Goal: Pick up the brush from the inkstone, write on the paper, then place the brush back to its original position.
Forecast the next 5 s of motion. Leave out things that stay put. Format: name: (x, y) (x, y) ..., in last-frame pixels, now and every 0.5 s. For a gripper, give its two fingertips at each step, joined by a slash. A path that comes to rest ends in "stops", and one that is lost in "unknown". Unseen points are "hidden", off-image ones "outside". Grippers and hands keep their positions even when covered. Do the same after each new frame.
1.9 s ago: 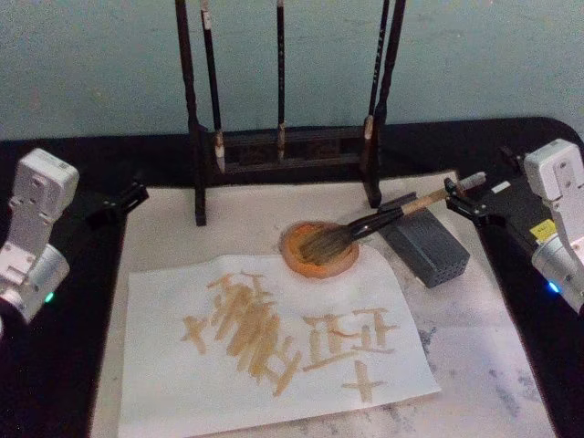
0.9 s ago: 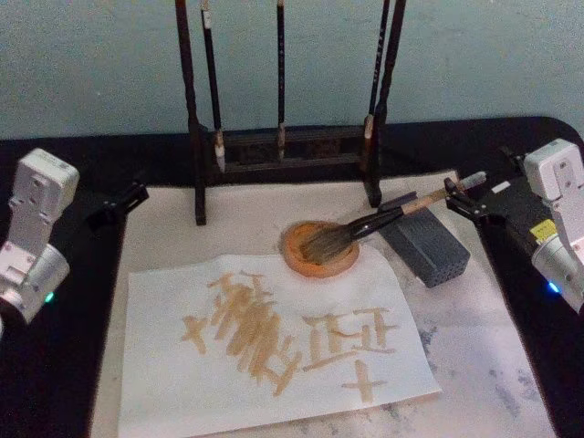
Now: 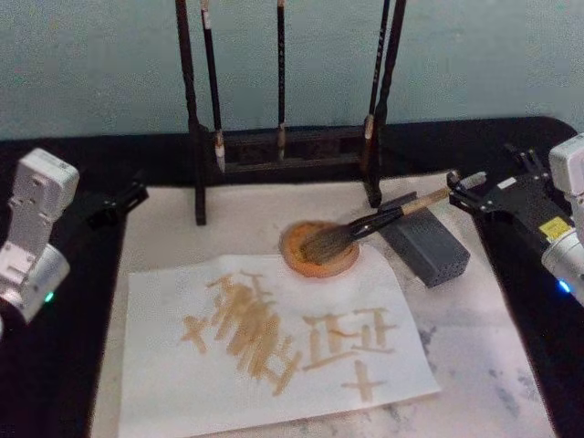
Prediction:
robot's right gripper: (452, 181)/(505, 153) (457, 192)/(513, 161) (466, 201)/(518, 180) (470, 203)/(510, 197) (480, 199)/(511, 204) (487, 194)/(511, 207) (479, 190)/(501, 205) (473, 182)/(494, 198) (464, 176)/(483, 193) (457, 177)/(475, 194) (454, 175)/(472, 192)

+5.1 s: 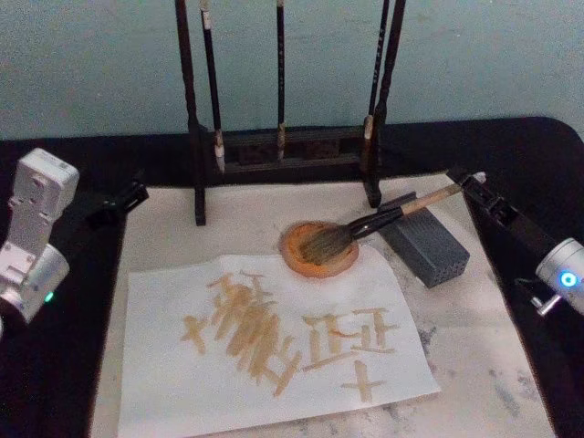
large calligraphy brush with wooden handle: (387, 216) (387, 216) (386, 215) (386, 212) (385, 210) (357, 227) (329, 244) (300, 261) (303, 266) (325, 264) (324, 263)
robot's right gripper: (455, 175)/(472, 192) (457, 177)/(470, 189) (463, 182)/(467, 186) (463, 182)/(467, 186) (460, 169)/(463, 172) (449, 153)/(451, 156) (417, 160)/(419, 161) (358, 198)/(363, 196) (348, 210)/(353, 206) (377, 202)/(383, 198) (402, 194)/(408, 190)

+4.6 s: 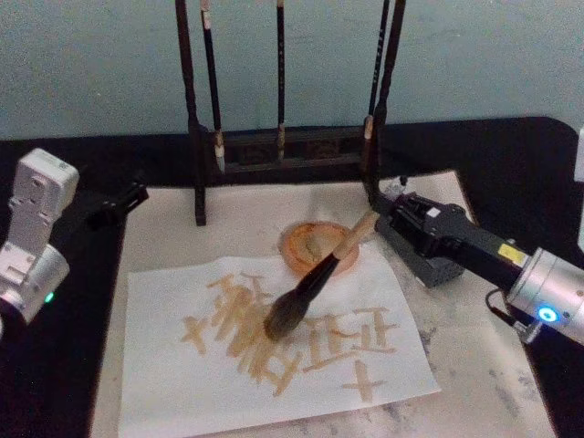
large calligraphy brush with wooden handle: (330, 263) (322, 263) (313, 263) (309, 264) (327, 265) (341, 253) (331, 248) (313, 271) (332, 273) (369, 262) (372, 223)
robot's right gripper: (383, 203)/(389, 199) (403, 186)/(409, 182) (358, 192)/(364, 185) (326, 216)/(333, 207) (350, 213)/(357, 204) (383, 204)/(390, 195) (358, 190)/(365, 181) (334, 219)/(340, 210) (369, 221)/(375, 213) (418, 212)/(424, 205) (436, 173)/(441, 167)

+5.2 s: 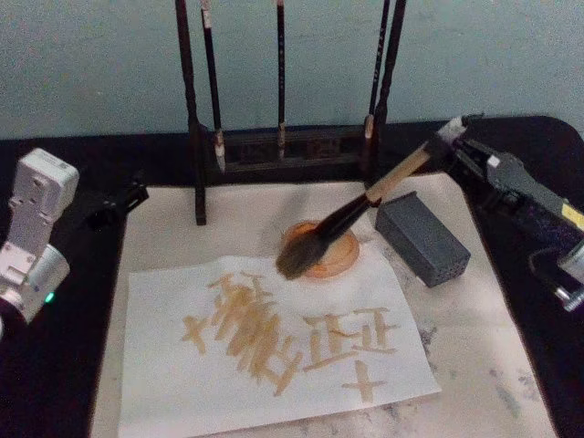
large calligraphy brush with wooden handle: (366, 201) (370, 173) (377, 181) (385, 189) (389, 199) (390, 204) (390, 207) (390, 209) (388, 212) stops
robot's right gripper: (436, 143)/(441, 139) (444, 118)/(448, 118) (451, 133)/(453, 135) (456, 146)/(457, 149) (464, 157)/(466, 161) (464, 166)/(465, 170) (465, 171)/(466, 175) (464, 176)/(466, 180) (463, 176)/(466, 180) (461, 168)/(471, 180) (470, 170)/(492, 187)

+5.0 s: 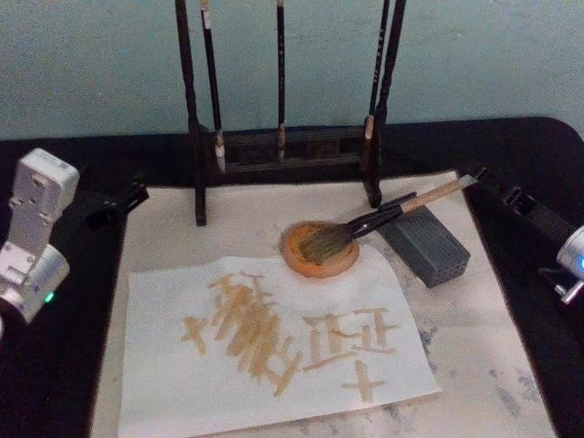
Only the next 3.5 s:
robot's right gripper: (470, 170)/(492, 187) (487, 172)/(518, 182) (485, 160)/(535, 146) (446, 180)/(503, 145) (407, 216)/(459, 176) (385, 246)/(433, 203) stops

